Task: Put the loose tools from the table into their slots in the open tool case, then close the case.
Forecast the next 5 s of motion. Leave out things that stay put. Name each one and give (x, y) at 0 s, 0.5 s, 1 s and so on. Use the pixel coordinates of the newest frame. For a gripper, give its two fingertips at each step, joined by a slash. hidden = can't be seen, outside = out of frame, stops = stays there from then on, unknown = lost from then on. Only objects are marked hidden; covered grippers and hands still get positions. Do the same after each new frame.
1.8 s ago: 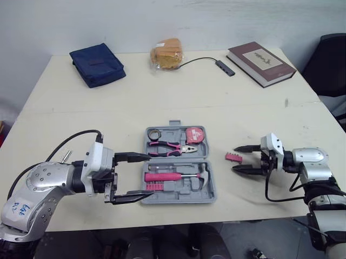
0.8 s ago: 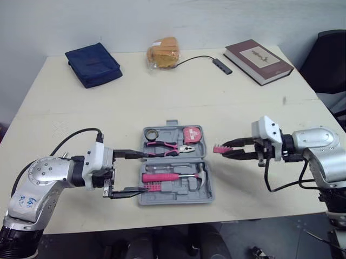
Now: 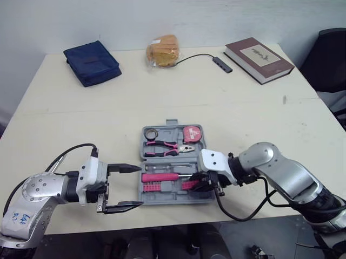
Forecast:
pink bit holder: (190, 185) (183, 184) (179, 185) (178, 186) (175, 186) stops
grey plastic tool case: (177, 165) (177, 165) (173, 165) (173, 165) (171, 165) stops
left gripper: (142, 169)/(144, 203) (143, 171)/(145, 205) (142, 171)/(144, 204) (142, 170)/(145, 203) (142, 169)/(145, 201) (141, 168)/(146, 199) (141, 166)/(145, 198) (124, 161)/(132, 191) (55, 151)/(69, 172) (0, 172)/(4, 186) (6, 178)/(17, 191)
right gripper: (189, 179)/(190, 189) (182, 178)/(183, 188) (178, 179)/(179, 189) (178, 180)/(178, 191) (174, 179)/(174, 192) (175, 179)/(175, 187) (178, 180)/(179, 183) (197, 173)/(195, 180) (276, 131)/(264, 156) (334, 138)/(312, 157) (316, 132)/(295, 152)

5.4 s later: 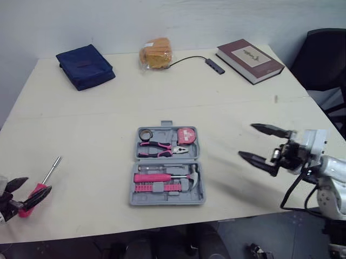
pink-handled screwdriver: (44, 184) (45, 183) (71, 177) (151, 170) (159, 181) (167, 192) (170, 196) (170, 196) (170, 198) (169, 200) (168, 202)
left gripper: (29, 178)/(52, 186) (29, 195)/(50, 201) (60, 187)/(69, 191) (136, 171)/(137, 185) (148, 174)/(147, 197) (159, 178)/(158, 208) (162, 182)/(161, 215) (159, 189)/(158, 214) (157, 192)/(155, 209) (155, 194)/(154, 209) (159, 192)/(159, 209)
right gripper: (250, 125)/(238, 153) (224, 142)/(220, 178) (221, 149)/(220, 186) (225, 156)/(226, 192) (226, 161)/(226, 196) (226, 165)/(226, 200) stops

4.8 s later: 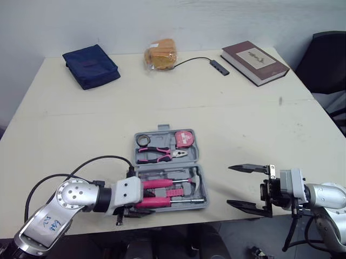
pink bit holder: (175, 193) (175, 193) (175, 193) (175, 193) (175, 193) (175, 193) (175, 193) (175, 193) (175, 188) (176, 183) (176, 183)
pink-handled screwdriver: (168, 202) (169, 202) (169, 202) (169, 202) (169, 202) (169, 202) (169, 202) (169, 202) (169, 197) (170, 192) (170, 192)
grey plastic tool case: (169, 172) (169, 172) (169, 172) (169, 172) (169, 172) (169, 172) (169, 172) (169, 172) (169, 167) (170, 162) (170, 162)
left gripper: (155, 195)/(155, 212) (165, 186)/(166, 206) (166, 199)/(165, 203) (164, 196)/(162, 201) (128, 182)/(133, 192) (72, 162)/(92, 181) (119, 165)/(122, 169) (134, 165)/(136, 167) (125, 153)/(135, 161) (116, 142)/(133, 156) (124, 138)/(143, 146)
right gripper: (228, 168)/(227, 201) (228, 165)/(225, 197) (232, 170)/(229, 201) (250, 157)/(240, 182) (271, 148)/(255, 169) (290, 151)/(272, 170) (214, 163)/(214, 166) (198, 161)/(199, 164) (211, 148)/(207, 156) (225, 134)/(215, 149) (198, 142)/(195, 145)

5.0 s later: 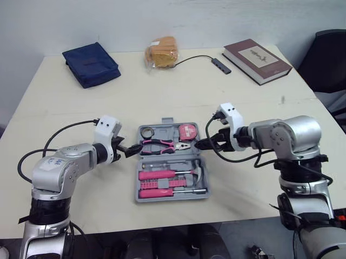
pink bit holder: (176, 183) (176, 183) (175, 180) (180, 171) (185, 170) hidden hidden hidden hidden hidden hidden
pink-handled screwdriver: (170, 192) (170, 192) (168, 189) (174, 180) (179, 179) hidden hidden hidden hidden hidden hidden
grey plastic tool case: (170, 162) (170, 161) (169, 159) (175, 147) (180, 152) (185, 164) (187, 168) (186, 167) (183, 166) stops
left gripper: (124, 138)/(143, 146) (138, 148)/(144, 143) (141, 141)/(142, 152) (142, 131)/(144, 137) (141, 137)/(144, 141) (112, 149)/(122, 159) (120, 142)/(127, 149) (154, 140)/(155, 142) (161, 153)/(161, 156) (171, 154)/(172, 157) (193, 144)/(194, 147)
right gripper: (198, 142)/(195, 145) (196, 141)/(192, 144) (199, 137)/(196, 142) (205, 129)/(203, 133) (212, 133)/(209, 137) (238, 149)/(231, 160) (238, 175)/(234, 183) (220, 186)/(220, 188) (213, 166)/(212, 168) (217, 153)/(216, 156) (227, 152)/(226, 155)

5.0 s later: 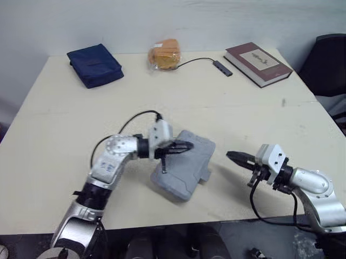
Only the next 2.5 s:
left gripper: (193, 144)/(194, 147) (199, 158)/(200, 161) (196, 158)/(196, 161) (182, 156)/(184, 161) (125, 147)/(136, 160) (91, 141)/(108, 160)
right gripper: (227, 152)/(226, 155) (208, 172)/(207, 174) (202, 172)/(201, 175) (203, 167)/(202, 173) (230, 144)/(226, 163) (247, 129)/(241, 157)

